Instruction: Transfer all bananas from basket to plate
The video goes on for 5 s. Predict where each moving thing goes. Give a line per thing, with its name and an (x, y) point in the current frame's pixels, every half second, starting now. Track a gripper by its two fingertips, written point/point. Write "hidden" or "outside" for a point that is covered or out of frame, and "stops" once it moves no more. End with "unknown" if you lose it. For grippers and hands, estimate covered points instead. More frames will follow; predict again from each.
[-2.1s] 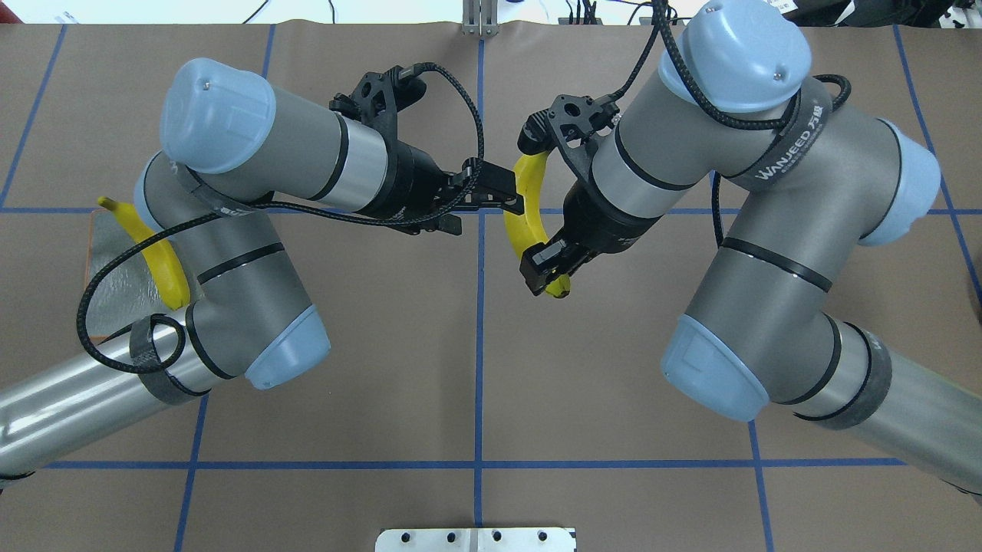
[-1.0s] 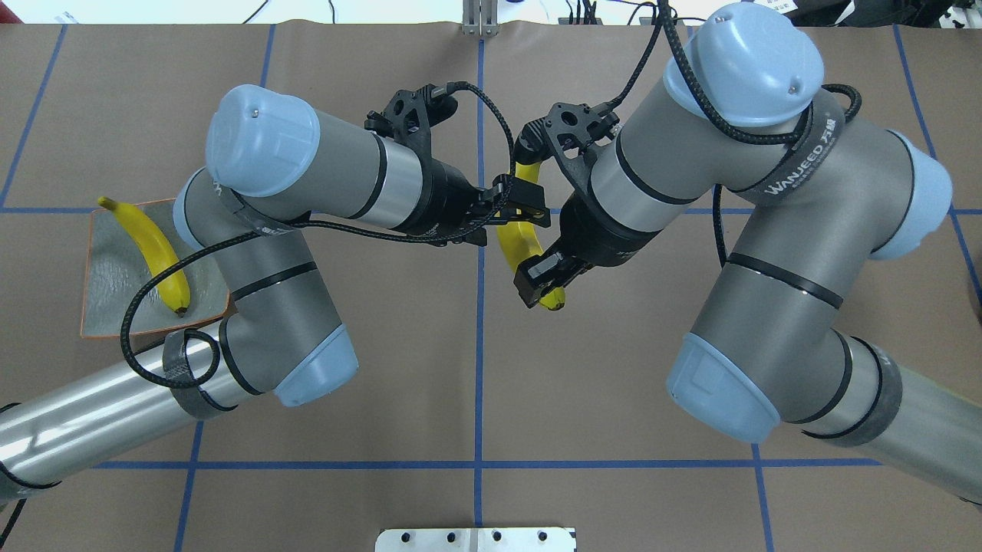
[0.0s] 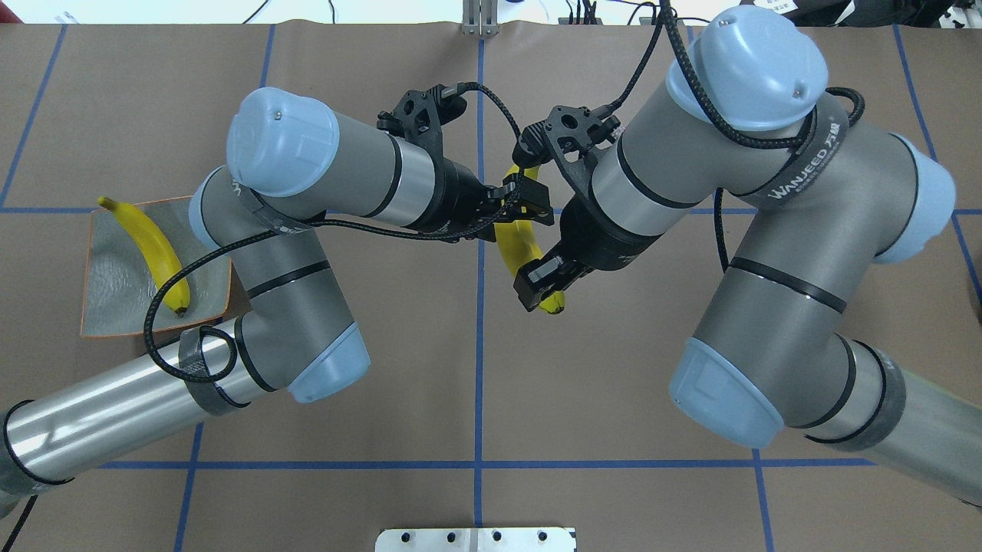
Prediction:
yellow banana: (522, 239) (521, 239) (518, 242) (517, 242) (498, 241) (398, 226) (266, 205) (185, 195) (177, 199) (179, 212) (176, 248)
robot's left gripper: (498, 232)/(550, 217) (505, 235)/(547, 223) (511, 237)/(536, 230) (509, 238)/(535, 232) (495, 240)/(519, 233) (396, 220)/(418, 211) (232, 193)/(253, 186) (183, 203)/(204, 196) (172, 203)/(193, 196) (174, 209)/(197, 203) (152, 217)/(197, 205)
robot's right gripper: (526, 303)/(553, 286) (527, 303)/(554, 286) (527, 303)/(554, 287) (515, 306)/(573, 276) (533, 286)/(593, 256) (620, 243)/(679, 226) (671, 229)/(730, 219) (673, 226)/(733, 216) stops

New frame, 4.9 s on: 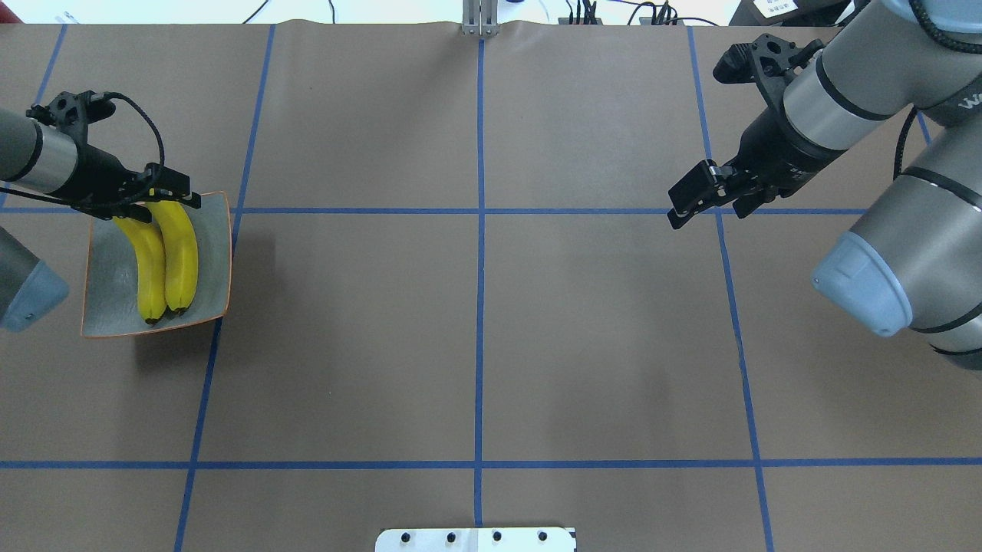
robot's left gripper: (157, 215)/(198, 204) (140, 207)/(184, 195) (59, 159)/(100, 142) outside/(39, 145) outside/(34, 150) (0, 162)/(40, 146) (6, 164)/(46, 149) stops
robot's right gripper: (673, 222)/(732, 213) (696, 203)/(757, 196) (749, 188)/(811, 187) (905, 158)/(966, 152) outside outside outside outside outside outside outside

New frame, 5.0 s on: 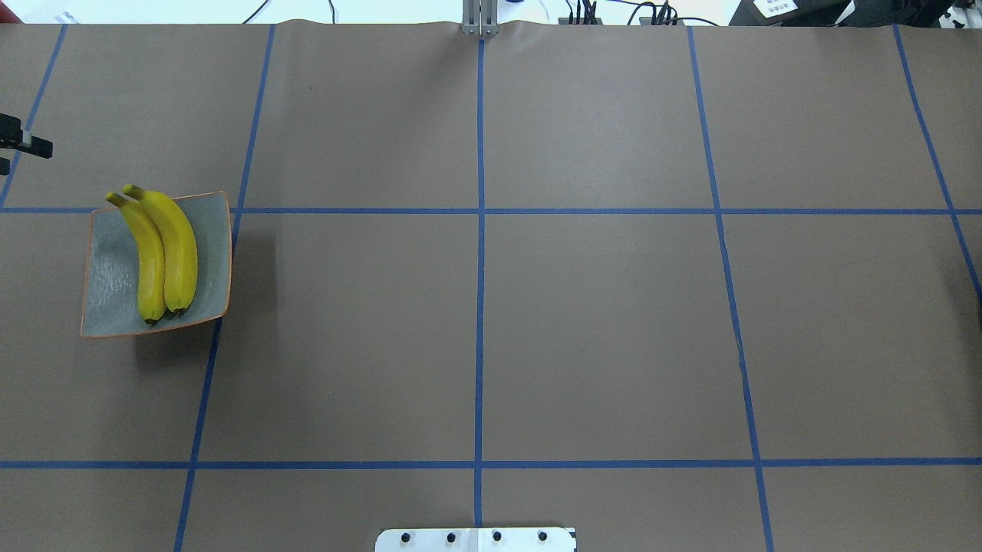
bright greenish-yellow banana: hidden hidden hidden hidden hidden hidden hidden (638, 131) (591, 168) (544, 206) (503, 232)
robot's left gripper: (10, 167)/(50, 152) (11, 167)/(51, 153) (12, 166)/(52, 151) (13, 165)/(52, 150) (14, 167)/(54, 153) (31, 174)/(70, 161) (68, 175)/(108, 161) (154, 144)/(193, 129) (332, 160)/(378, 138) (410, 182)/(458, 158) (420, 182)/(469, 157)
robot's right gripper: outside outside outside outside outside outside (776, 135)/(801, 130) (613, 193)/(638, 189) (538, 242)/(563, 237) (511, 275)/(537, 269) (488, 286)/(514, 279)

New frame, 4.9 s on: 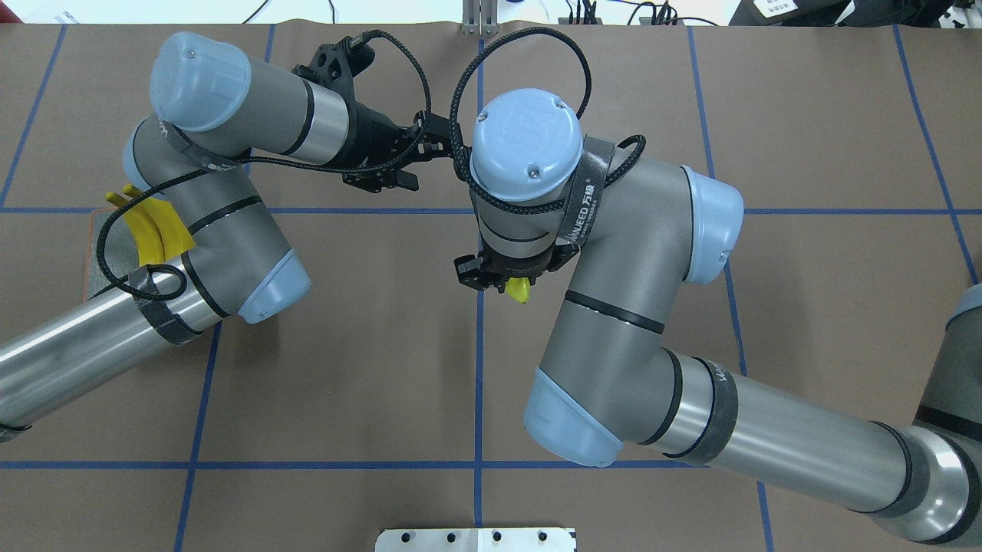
bright greenish-yellow banana: (509, 233) (485, 230) (476, 219) (480, 204) (480, 201) (475, 202) (474, 202) (474, 205) (473, 209) (471, 214) (390, 202)
robot's left gripper: (420, 182)/(469, 158) (423, 179)/(471, 154) (432, 173)/(481, 146) (434, 172)/(483, 144) (440, 173)/(489, 143) (447, 174)/(497, 144) (462, 192)/(512, 164) (479, 195)/(508, 180) (478, 200)/(500, 188) (476, 206)/(498, 196) (396, 196)/(416, 188)
robot's right gripper: (495, 286)/(520, 279) (475, 283)/(500, 276) (469, 278)/(493, 271) (470, 263)/(494, 258) (467, 262)/(490, 258) (461, 262)/(484, 259) (461, 263)/(484, 259) (462, 265)/(485, 261) (460, 259)/(487, 256) (449, 250)/(508, 249) (502, 204)/(562, 213)

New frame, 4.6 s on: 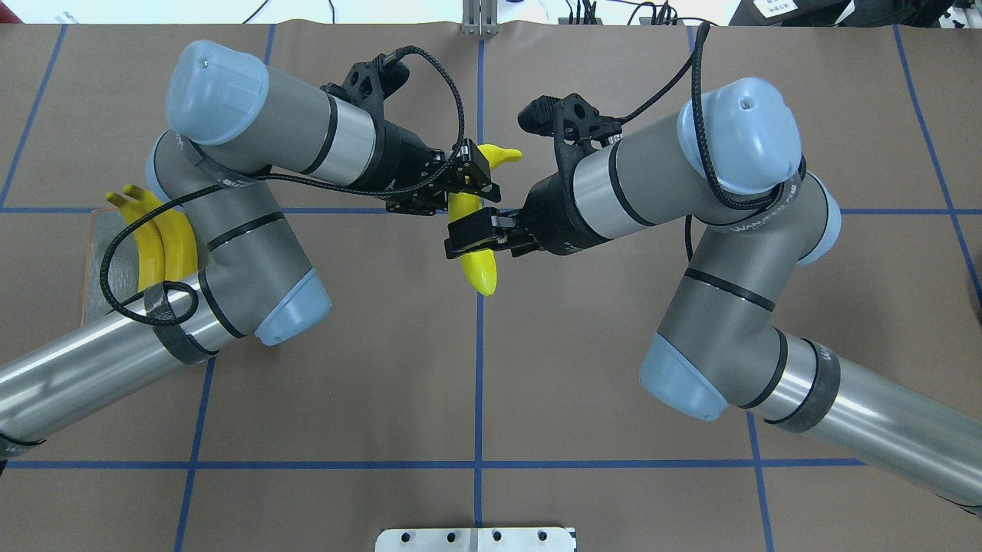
bright greenish-yellow banana: (471, 215) (375, 199) (278, 184) (167, 206) (126, 206) (68, 185) (52, 189) (47, 198) (54, 211) (71, 227) (88, 242)
robot's left gripper: (471, 207)/(493, 197) (375, 190)/(395, 183) (243, 187)/(259, 181) (169, 213)/(187, 201) (148, 211)/(164, 194) (75, 189)/(89, 169) (59, 196)/(72, 176) (59, 200)/(72, 181) (66, 223)/(79, 205) (91, 245)/(105, 228) (104, 251)/(119, 235)
robot's right gripper: (454, 245)/(514, 245) (510, 199)/(570, 208) (533, 188)/(592, 200) (539, 188)/(597, 200) (540, 188)/(597, 200) (536, 190)/(594, 202) (534, 197)/(592, 207) (534, 198)/(592, 209) (539, 200)/(596, 210) (543, 201)/(600, 212) (546, 203)/(603, 213)

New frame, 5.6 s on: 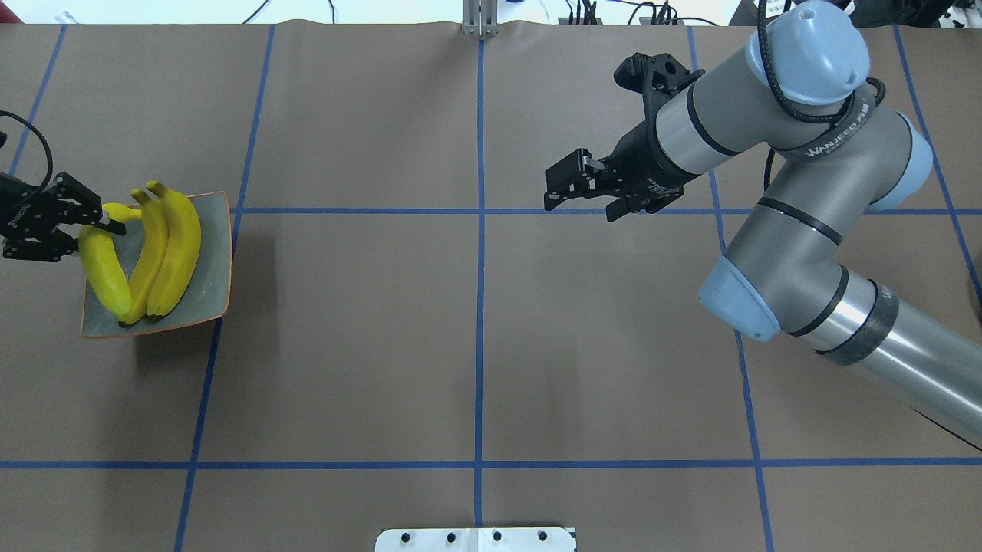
bright greenish-yellow banana: (103, 259) (110, 269) (118, 276) stops
robot's left gripper: (109, 251)/(124, 234) (91, 258)/(125, 221) (89, 257)/(123, 218) (74, 202)/(106, 159) (55, 106)/(81, 55) (24, 59)/(60, 20) outside/(44, 38) outside/(35, 52) outside/(31, 59) stops
robot's right gripper: (547, 204)/(604, 214) (547, 204)/(604, 214) (547, 203)/(604, 214) (591, 191)/(646, 203) (730, 177)/(781, 183) (891, 178)/(946, 166) outside outside outside outside outside

